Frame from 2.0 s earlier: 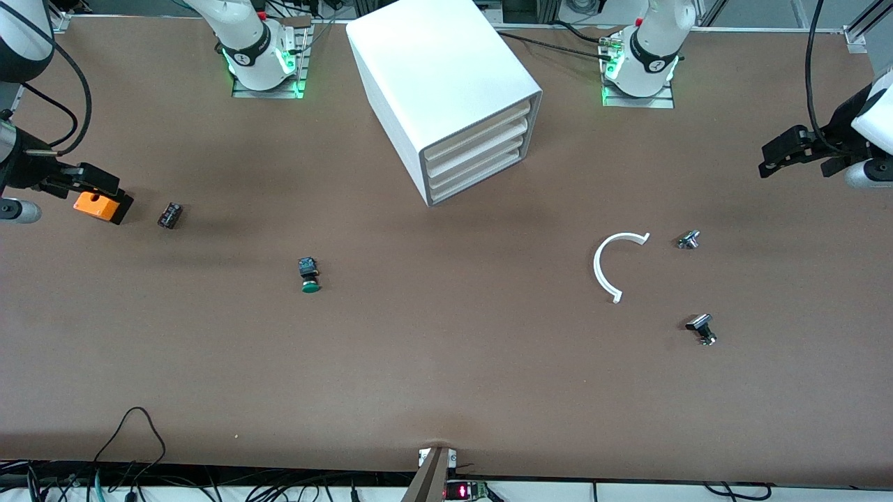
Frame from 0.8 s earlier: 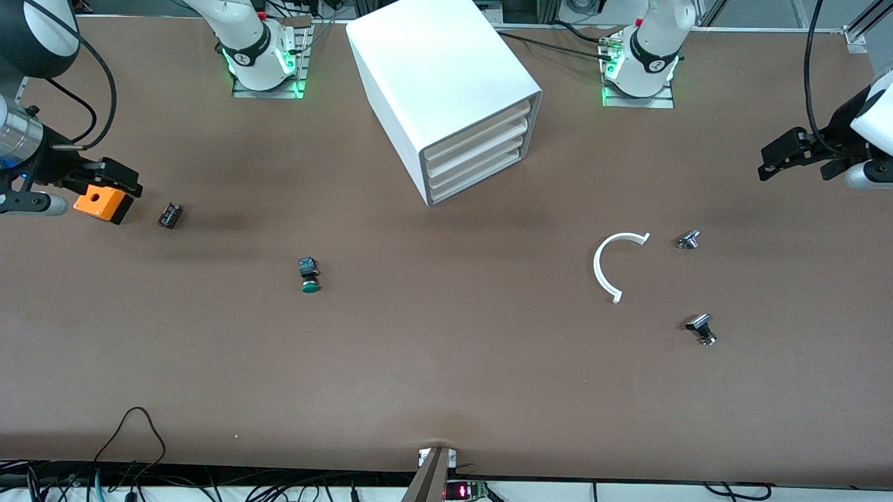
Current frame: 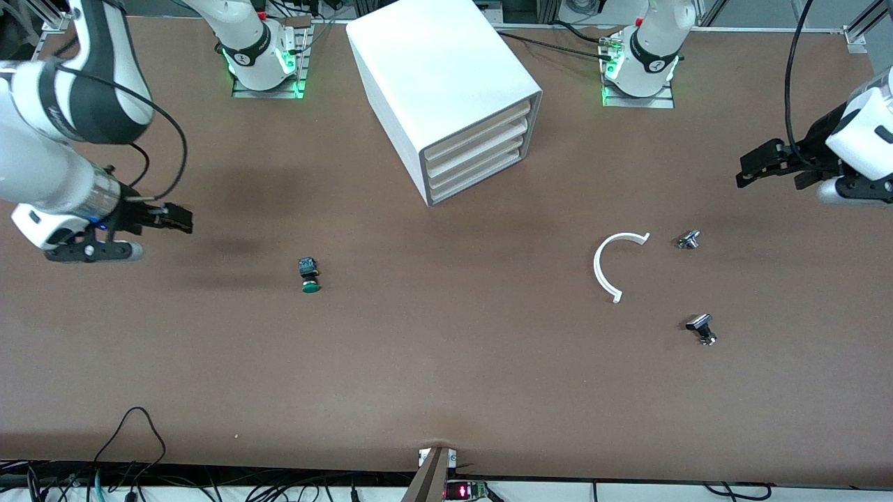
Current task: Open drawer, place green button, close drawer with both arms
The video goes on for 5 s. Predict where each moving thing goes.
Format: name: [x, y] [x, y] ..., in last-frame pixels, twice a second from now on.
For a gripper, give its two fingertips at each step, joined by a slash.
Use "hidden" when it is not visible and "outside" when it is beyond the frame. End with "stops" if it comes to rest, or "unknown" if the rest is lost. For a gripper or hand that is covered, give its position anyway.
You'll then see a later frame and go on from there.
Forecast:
green button: [308, 275] [308, 275] [308, 275] [308, 275] [308, 275] [308, 275] [304, 291] [323, 299] [378, 277] [442, 243] [482, 211]
white drawer: [451, 132] [451, 132] [451, 132] [451, 132] [451, 132] [451, 132] [482, 176] [497, 198] stops
robot's left gripper: [740, 182]/[794, 184] [673, 226]/[717, 229] [562, 218]/[593, 220] [500, 175]/[519, 182] [488, 149]/[500, 156] [489, 149]/[492, 151] [529, 211]/[532, 212] [537, 233]/[546, 238] [624, 263]/[656, 285] [753, 199]/[802, 221] [757, 172]/[817, 175]
robot's right gripper: [141, 230]/[187, 229] [197, 252]/[241, 247] [255, 263]/[294, 254] [285, 269]/[320, 257] [291, 269]/[320, 258] [299, 267]/[314, 262] [295, 284]/[311, 278] [299, 295]/[316, 287] [363, 277]/[376, 263] [425, 252]/[429, 234] [474, 218]/[471, 202]

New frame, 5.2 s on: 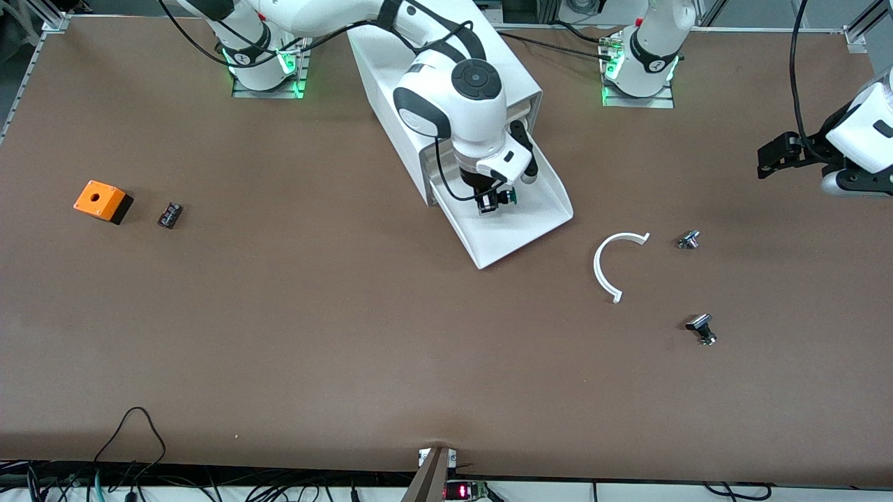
white drawer: [497, 198] [497, 198] [497, 198] [497, 198] [497, 198] [497, 198] [497, 198] [491, 190] [462, 149] [451, 132] [451, 132]
robot's left gripper: [762, 173]/[821, 176] [763, 175]/[822, 177] [774, 190]/[833, 190] [778, 192]/[837, 191] [761, 195]/[817, 195] [655, 246]/[696, 241] [554, 276]/[586, 262] [520, 259]/[550, 241] [481, 198]/[511, 183] [474, 174]/[505, 161] [561, 258]/[586, 237]
robot's right gripper: [483, 213]/[479, 198] [483, 214]/[478, 200] [485, 216]/[479, 193] [493, 222]/[497, 189] [475, 237]/[491, 202] [384, 256]/[417, 221] [327, 273]/[369, 252] [264, 279]/[311, 281] [158, 254]/[210, 266] [73, 212]/[129, 219] [86, 188]/[138, 192]

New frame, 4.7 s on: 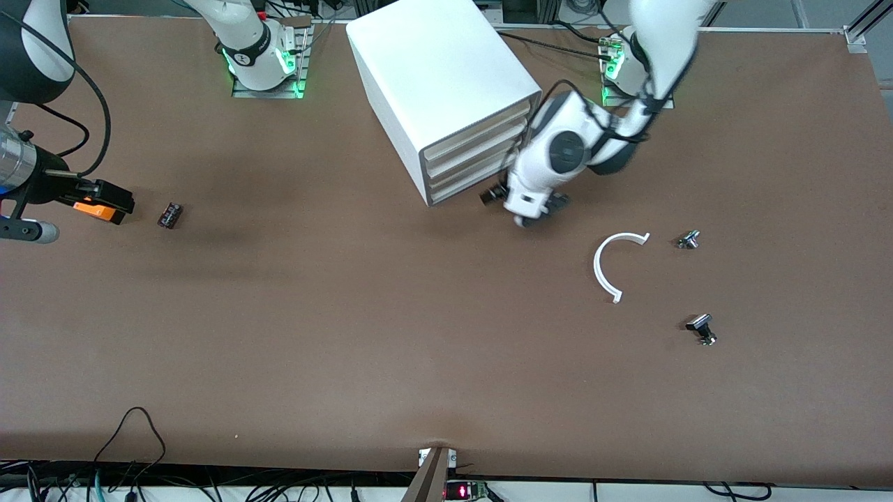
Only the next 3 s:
robot's left gripper: [487, 196]/[517, 180] [620, 270]/[646, 251] [738, 215]/[783, 207] [732, 185]/[783, 177] [732, 186]/[783, 178] [732, 178]/[784, 170] [735, 174]/[788, 166]
robot's right gripper: [77, 201]/[129, 208] [87, 181]/[139, 183] [86, 183]/[137, 185] [81, 184]/[133, 187] stops

